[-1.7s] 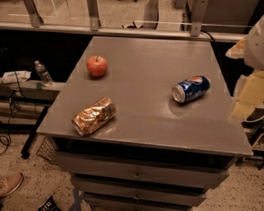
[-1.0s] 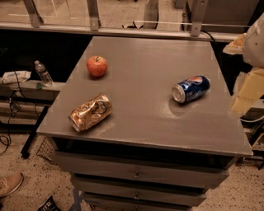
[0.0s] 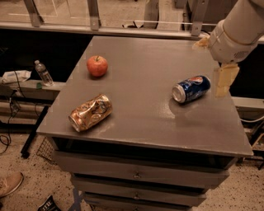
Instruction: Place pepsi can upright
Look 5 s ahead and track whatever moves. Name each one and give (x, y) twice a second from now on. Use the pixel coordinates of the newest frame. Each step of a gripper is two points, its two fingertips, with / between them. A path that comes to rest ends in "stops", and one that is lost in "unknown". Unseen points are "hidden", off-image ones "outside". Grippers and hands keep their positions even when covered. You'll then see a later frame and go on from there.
blue pepsi can: (191, 89) (191, 89) (191, 89) (191, 89) (191, 89) (191, 89) (191, 89) (191, 90) (192, 86) (195, 81) (195, 76)
robot gripper: (193, 46)/(219, 96) (188, 52)/(218, 97) (183, 59)/(217, 98) (183, 62)/(214, 99) (182, 66)/(210, 100) (183, 73)/(203, 99) (185, 79)/(198, 97) (185, 80)/(197, 97) (187, 77)/(200, 94) (190, 71)/(204, 90) (189, 67)/(202, 86)

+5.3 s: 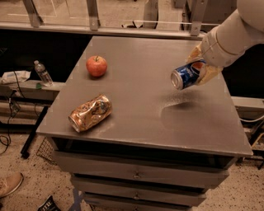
blue pepsi can: (193, 73) (194, 73) (202, 73) (211, 64) (214, 54) (215, 55) (216, 55) (217, 58) (217, 58) (215, 58) (213, 59)
robot gripper: (187, 64)/(198, 84) (189, 64)/(200, 83) (196, 62)/(210, 82) (204, 53)/(218, 71) (205, 45)/(219, 60) (207, 46)/(220, 59) (208, 47)/(221, 59) (209, 51)/(223, 59) (208, 52)/(222, 58) (206, 53)/(221, 57) (203, 55)/(219, 56)

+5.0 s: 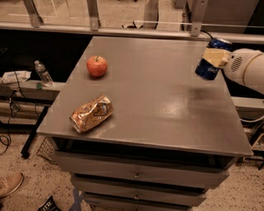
blue pepsi can: (213, 59) (212, 66) (205, 71) (205, 71) (204, 72) (203, 74) (202, 77) (199, 77) (197, 77) stops
robot gripper: (203, 55)/(219, 56) (203, 64)/(219, 63) (196, 72)/(214, 66) (195, 72)/(213, 66) (194, 74)/(213, 66) (193, 77)/(212, 69) (192, 79)/(211, 70) (190, 79)/(209, 70) (188, 79)/(206, 70) (183, 83)/(210, 70) (177, 88)/(221, 67)

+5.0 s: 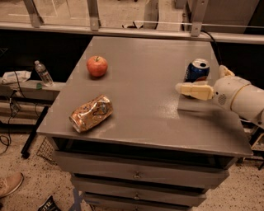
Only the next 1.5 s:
robot gripper: (177, 88)/(221, 67) (186, 80)/(234, 57) (201, 69)/(251, 46) (212, 60)/(262, 39)

